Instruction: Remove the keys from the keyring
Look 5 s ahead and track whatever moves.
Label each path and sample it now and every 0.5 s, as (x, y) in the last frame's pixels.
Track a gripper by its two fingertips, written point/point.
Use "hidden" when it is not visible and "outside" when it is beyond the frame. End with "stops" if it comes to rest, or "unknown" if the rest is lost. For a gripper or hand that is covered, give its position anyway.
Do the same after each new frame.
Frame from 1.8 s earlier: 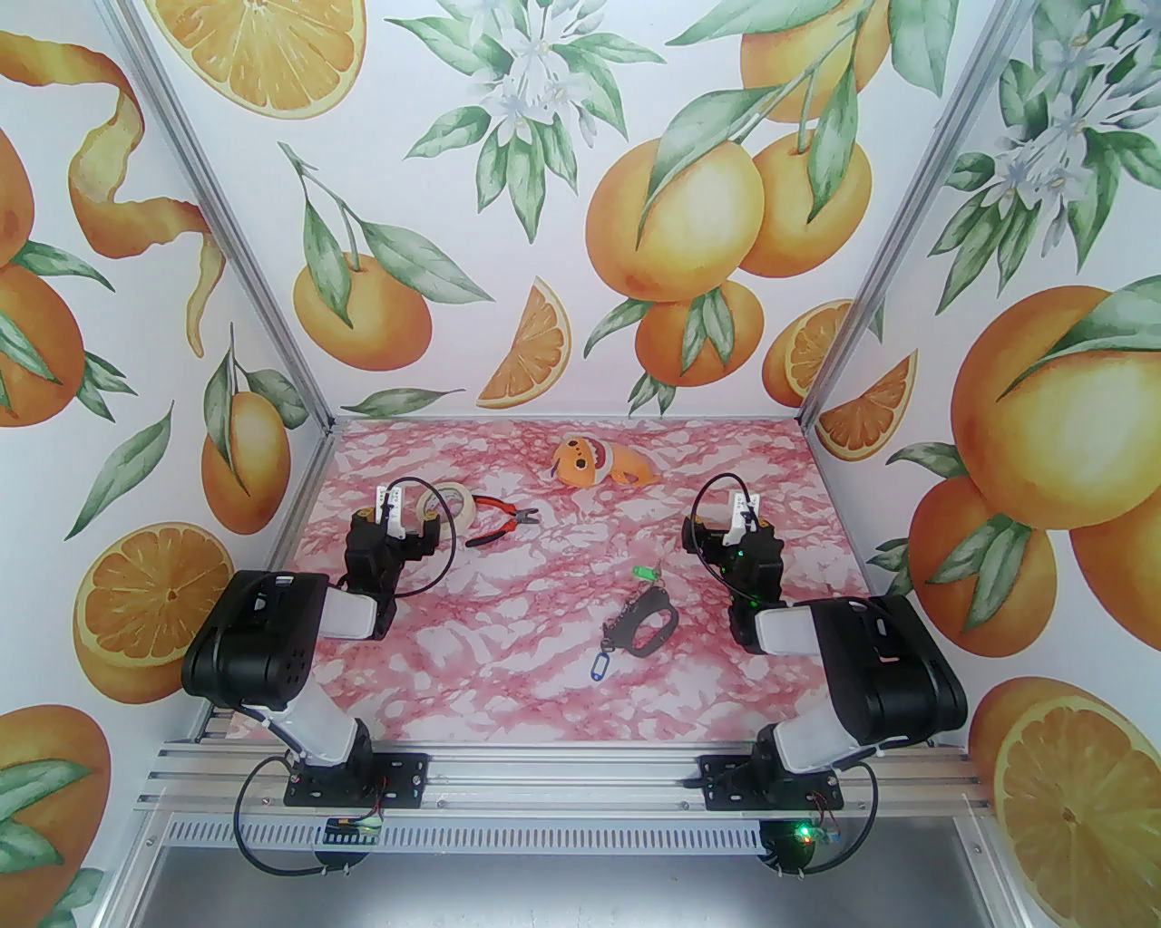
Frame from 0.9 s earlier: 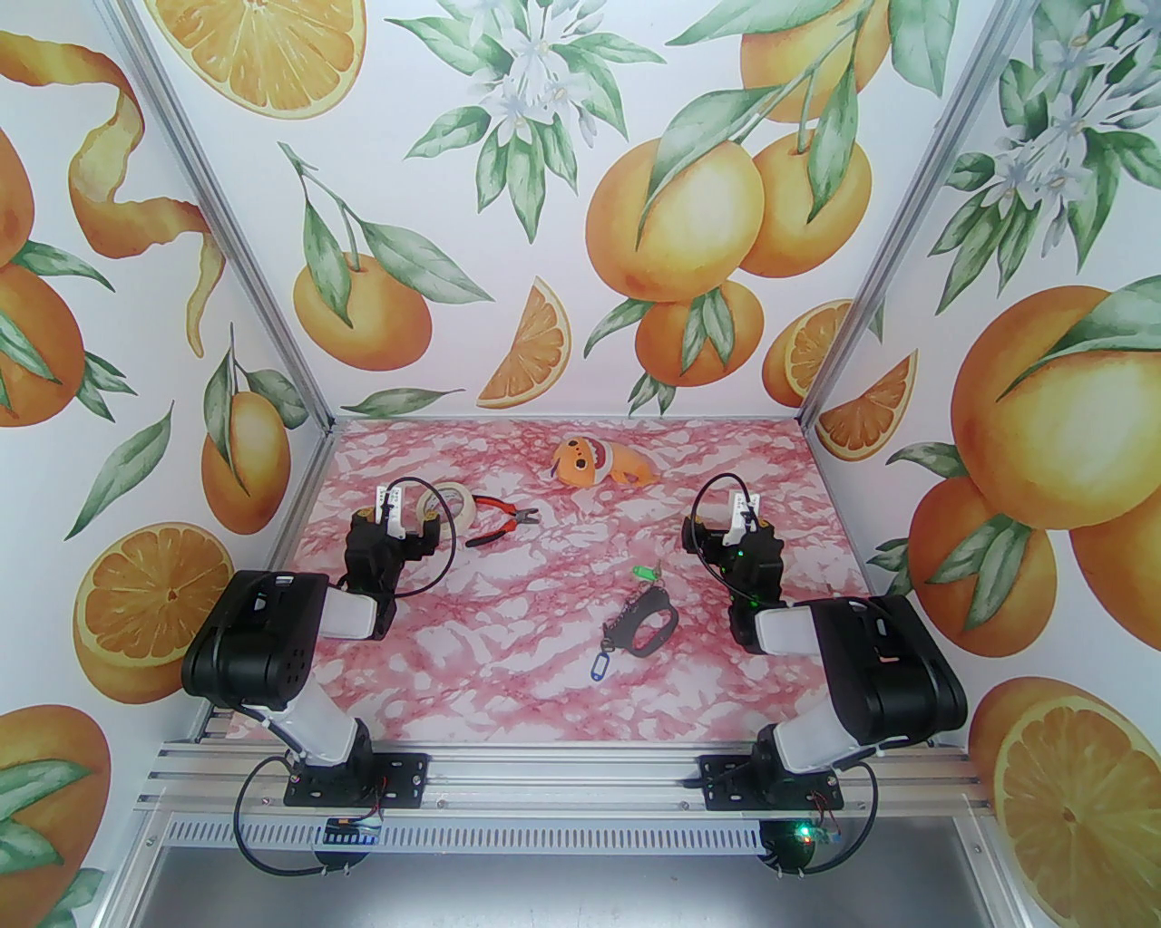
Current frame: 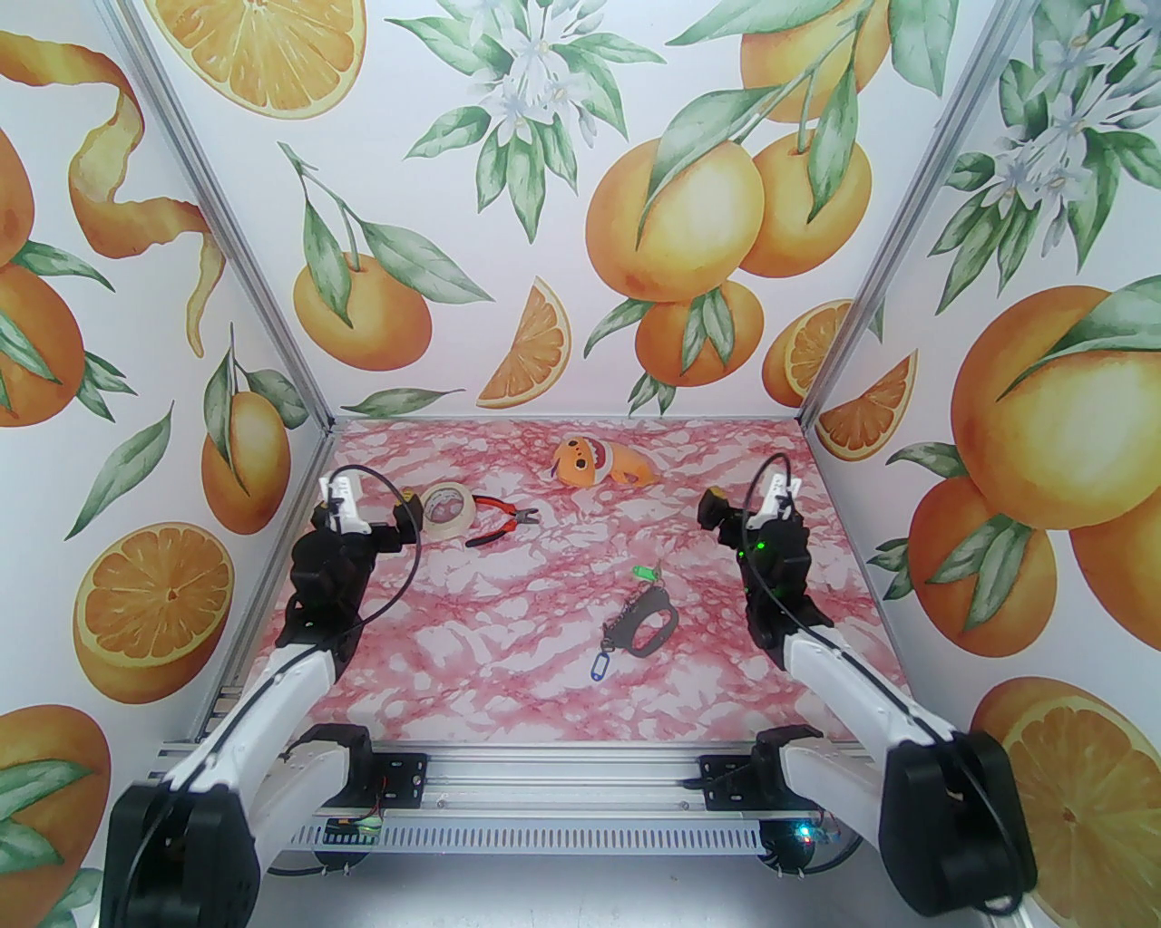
gray metal keyring plate: (640, 622) (640, 622) (640, 622) (640, 622) (640, 622) (640, 622) (640, 620) (642, 614) (621, 585) (598, 567) (582, 576)
key with green tag: (648, 573) (648, 573) (648, 573) (648, 573) (648, 573) (648, 573) (645, 570) (641, 566) (614, 563) (588, 565) (575, 573)
key with blue tag: (600, 663) (600, 663) (600, 663) (600, 663) (600, 663) (600, 663) (600, 663) (600, 663) (603, 628) (597, 606) (579, 618)
left gripper: (323, 502)/(410, 497) (365, 518)/(441, 509) (461, 555)/(520, 560) (498, 565)/(553, 574) (528, 573)/(579, 585) (528, 573)/(579, 582) (528, 571)/(580, 580) (528, 570)/(580, 579) (495, 553)/(550, 567) (479, 544)/(530, 571) (502, 555)/(541, 602)
right gripper: (711, 491)/(789, 502) (700, 517)/(755, 531) (673, 574)/(704, 564) (667, 582)/(693, 566) (661, 587)/(681, 567) (654, 586)/(667, 571) (652, 581)/(658, 574) (650, 577)/(654, 572) (627, 562)/(629, 557) (603, 553)/(605, 547) (588, 558)/(590, 551)

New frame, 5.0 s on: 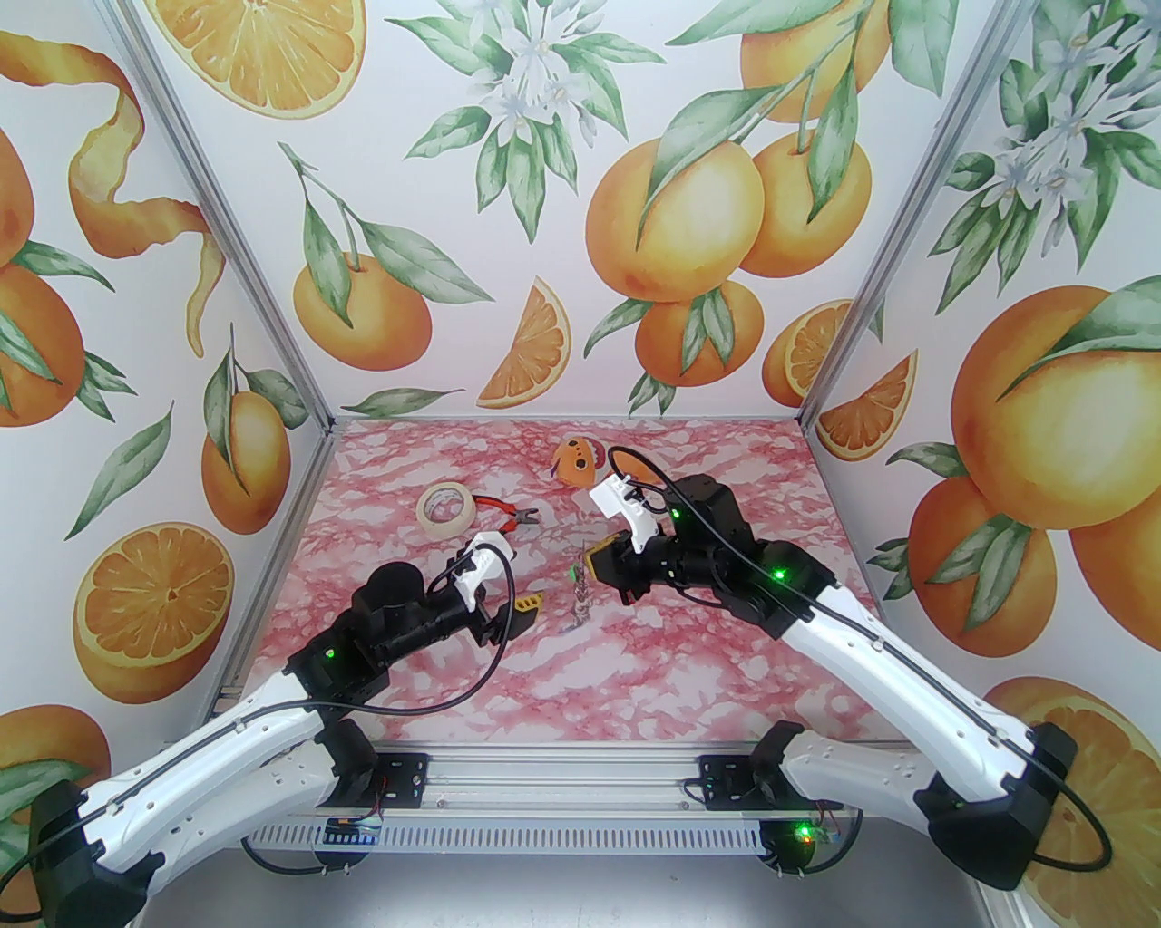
gray metal keyring plate: (582, 576) (578, 572) (575, 570) (577, 576) (578, 581) (575, 583) (570, 581) (561, 573) (552, 566) (553, 538) (568, 525)
key with green tag: (575, 573) (570, 574) (566, 575) (566, 577) (565, 579) (559, 578) (553, 570) (553, 555) (553, 540) (553, 517) (565, 506)
key with blue tag: (579, 618) (579, 610) (579, 605) (584, 613) (583, 617) (581, 623) (578, 626) (566, 619) (555, 613) (532, 587) (544, 571)
left gripper: (502, 555)/(541, 602) (533, 562)/(556, 605) (558, 567)/(569, 605) (563, 566)/(573, 596) (568, 570)/(574, 586) (565, 572)/(569, 579) (559, 562)/(563, 569) (556, 543)/(559, 550) (553, 524)/(555, 531) (548, 506)/(551, 513) (561, 494)/(564, 501)
right gripper: (588, 558)/(590, 551) (584, 561)/(586, 554) (580, 564)/(582, 557) (579, 566)/(581, 559) (579, 568)/(580, 561) (581, 570)/(583, 563) (587, 570)/(592, 557) (595, 568)/(608, 542) (602, 566)/(624, 526) (588, 528)/(592, 517) (586, 527)/(585, 501)

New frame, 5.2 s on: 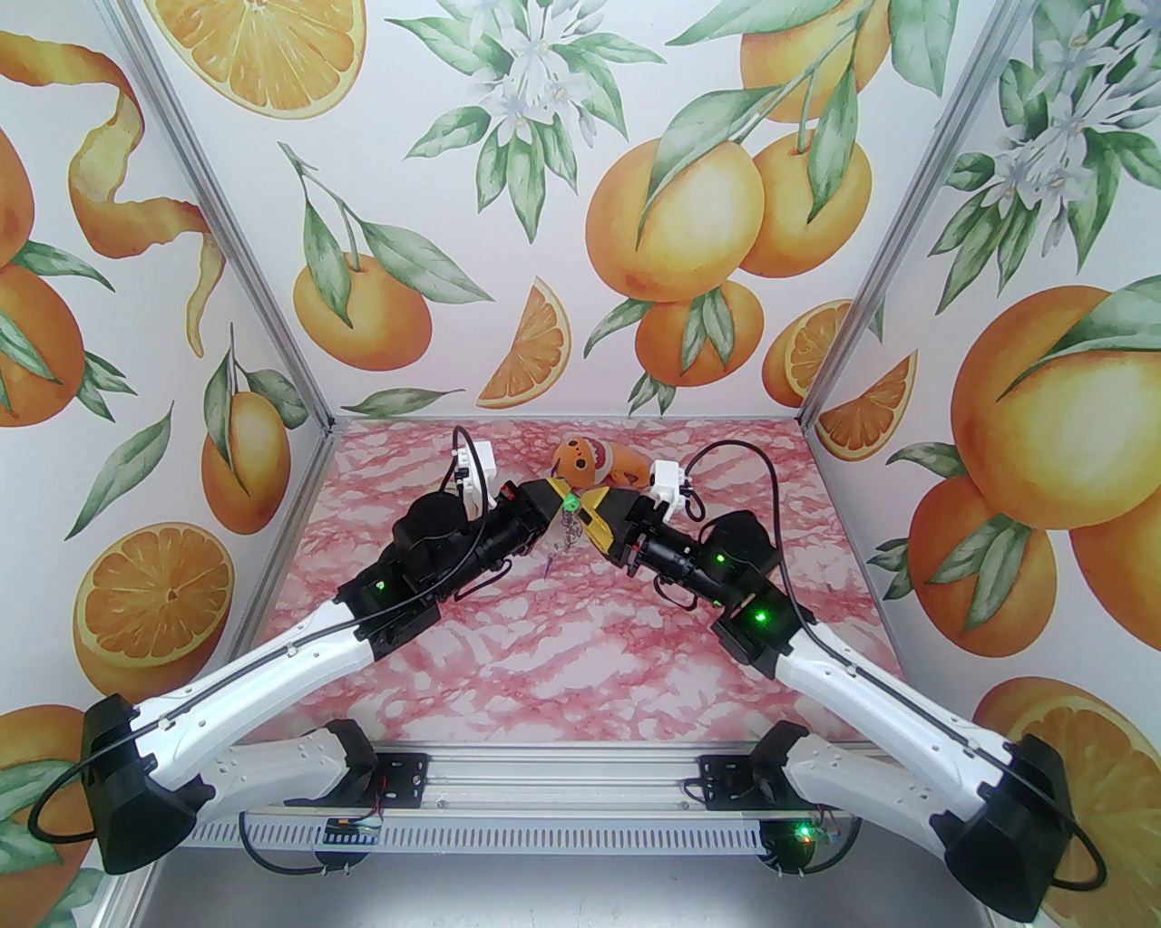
gray metal keyring plate: (573, 520) (570, 524) (559, 533) (577, 538) (595, 543) (628, 562) (606, 575) (580, 579) stops
key with green tag: (570, 502) (577, 509) (577, 506) (598, 510) (620, 514) (634, 542) (615, 566) (605, 559) (599, 552) (597, 542) (594, 535)
key with blue tag: (550, 564) (591, 555) (577, 571) (593, 578) (608, 586) (645, 605) (608, 616) (594, 640) (591, 619) (585, 609) (574, 607)
left gripper: (566, 489)/(570, 497) (575, 491)/(575, 498) (577, 486)/(577, 495) (549, 496)/(560, 506) (521, 506)/(544, 516) (561, 539)/(577, 580) (586, 547)/(602, 599) (582, 549)/(599, 597) (566, 543)/(591, 593) (549, 535)/(579, 588) (548, 529)/(581, 583)
right gripper: (586, 527)/(582, 495) (582, 518)/(580, 497) (579, 508)/(579, 500) (601, 511)/(601, 504) (623, 514)/(623, 507) (633, 544)/(632, 536) (615, 565)/(611, 560) (607, 558)/(604, 552) (601, 551)/(599, 544) (600, 542)/(598, 534) (595, 536)/(594, 529)

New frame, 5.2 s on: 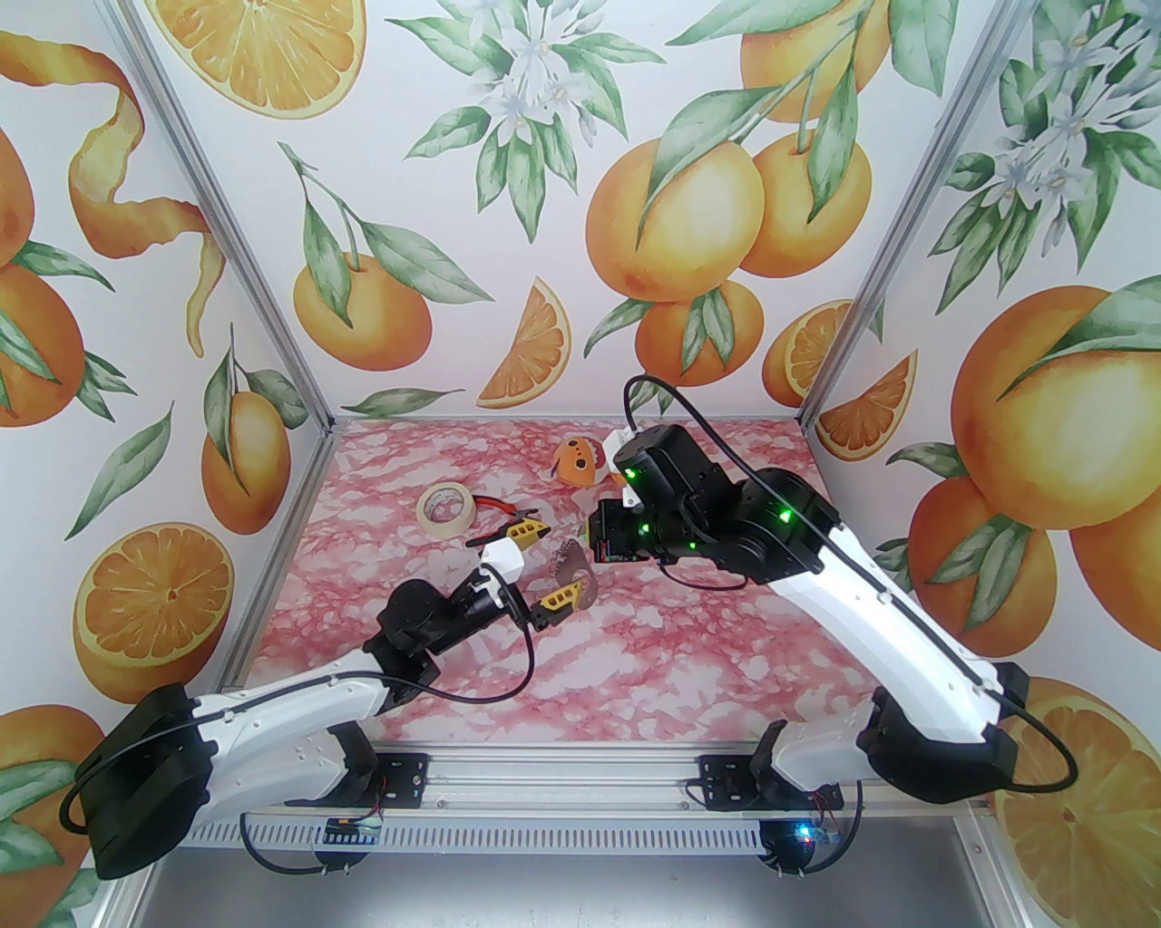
gray metal keyring plate: (575, 573) (575, 564) (568, 561) (560, 559) (557, 558) (554, 557) (557, 560) (565, 556) (574, 553) (579, 547) (580, 544)
key with green tag: (591, 535) (588, 538) (584, 545) (579, 551) (579, 552) (579, 551) (582, 553) (591, 557) (600, 560) stops
key with blue tag: (568, 604) (568, 604) (557, 612) (546, 620) (549, 613) (555, 603) (550, 600) hidden hidden hidden hidden
left gripper: (551, 527)/(586, 582) (553, 527)/(584, 578) (557, 530)/(581, 570) (562, 532)/(578, 562) (564, 536)/(575, 557) (566, 539)/(572, 554) (571, 546)/(575, 553) (582, 544)/(585, 551) (593, 543)/(595, 550) (599, 538)/(600, 546) (600, 535)/(602, 542)
right gripper: (591, 536)/(591, 529) (588, 538)/(588, 531) (585, 544)/(585, 537) (583, 550)/(583, 543) (583, 550)/(583, 543) (584, 549)/(584, 542) (588, 553)/(588, 546) (598, 544)/(603, 530) (609, 535)/(618, 514) (607, 538)/(617, 516) (602, 548)/(612, 528)

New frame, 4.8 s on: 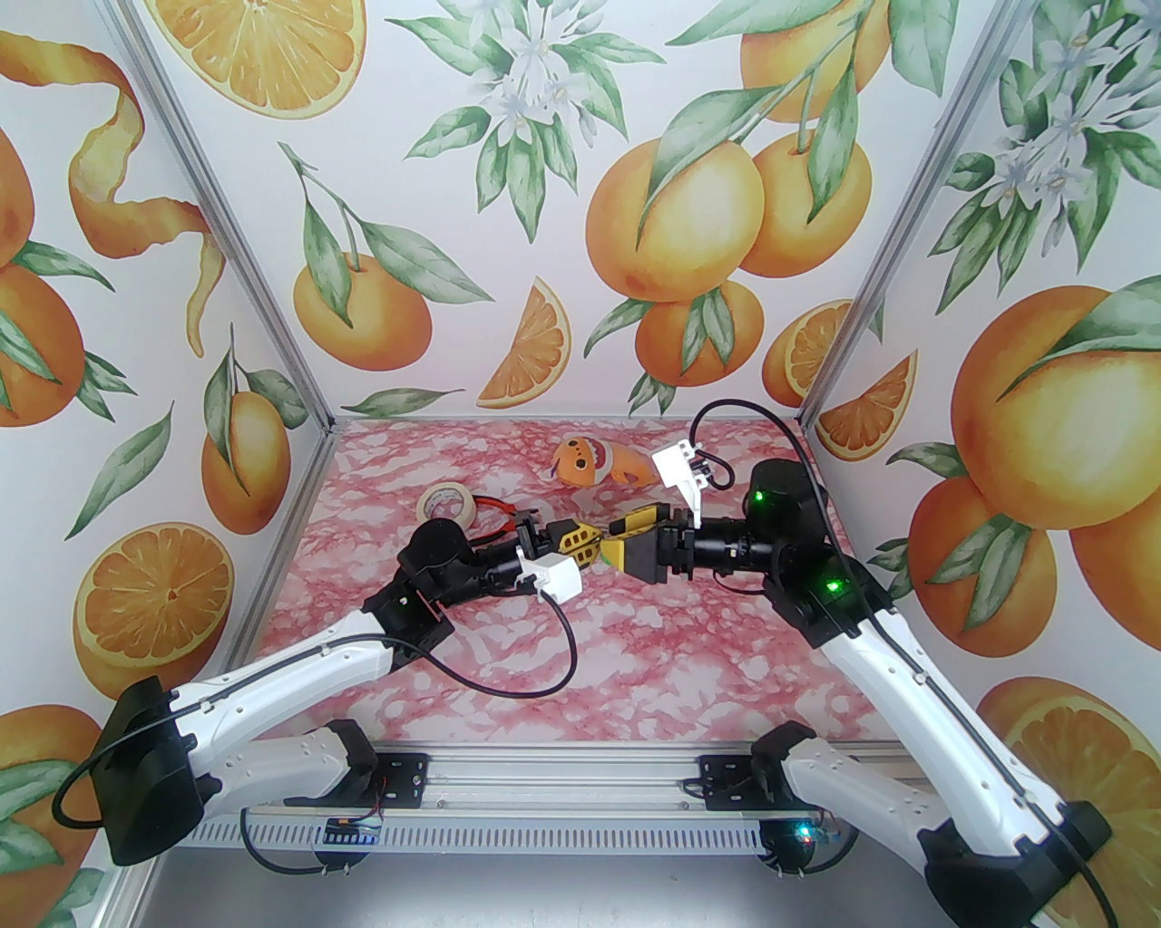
gray metal keyring plate: (580, 544) (578, 542) (576, 541) (579, 542) (582, 544) (586, 540) (587, 541) (588, 548) (589, 559) stops
left gripper: (600, 535)/(602, 542) (598, 533)/(599, 541) (595, 532)/(596, 539) (598, 535)/(599, 541) (602, 538)/(602, 544) (606, 535)/(606, 540) (606, 535)/(606, 540) (598, 536)/(598, 551) (586, 538)/(586, 570) (589, 540)/(589, 566) (594, 540)/(594, 553)
right gripper: (600, 546)/(610, 526) (613, 548)/(624, 521) (626, 548)/(636, 511) (618, 548)/(625, 517) (610, 549)/(613, 522) (608, 549)/(611, 526) (606, 544)/(609, 532) (604, 545)/(606, 537) stops

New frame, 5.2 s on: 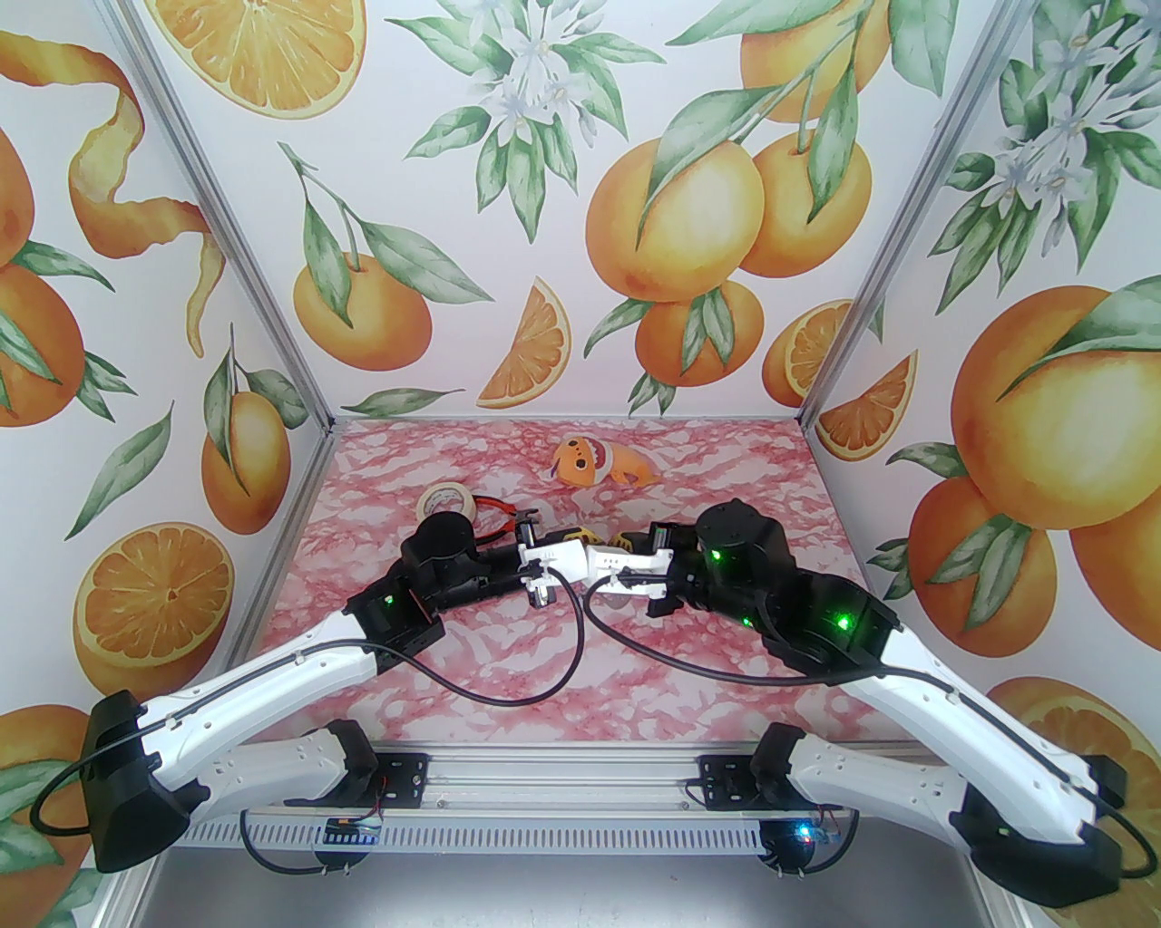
gray metal keyring plate: (593, 564) (593, 563) (593, 562) (594, 562) (597, 564) (609, 574) (622, 584) (624, 587) stops
key with blue tag: (593, 604) hidden hidden hidden hidden hidden (591, 622) (594, 622) (597, 622) (603, 623) (620, 627)
left gripper: (595, 540)/(595, 549) (596, 539)/(596, 547) (596, 538)/(596, 545) (597, 537)/(597, 544) (600, 538)/(600, 546) (610, 551)/(610, 558) (619, 564)/(619, 571) (619, 562)/(619, 570) (619, 560)/(619, 568) (616, 554)/(617, 567) (604, 536)/(610, 567)
right gripper: (602, 551)/(604, 544) (602, 548)/(603, 541) (601, 546)/(603, 539) (601, 544)/(603, 536) (602, 544)/(604, 536) (618, 565)/(622, 544) (633, 587)/(640, 551) (631, 581)/(637, 553) (629, 574)/(634, 555) (626, 569)/(629, 557) (617, 567)/(619, 560)

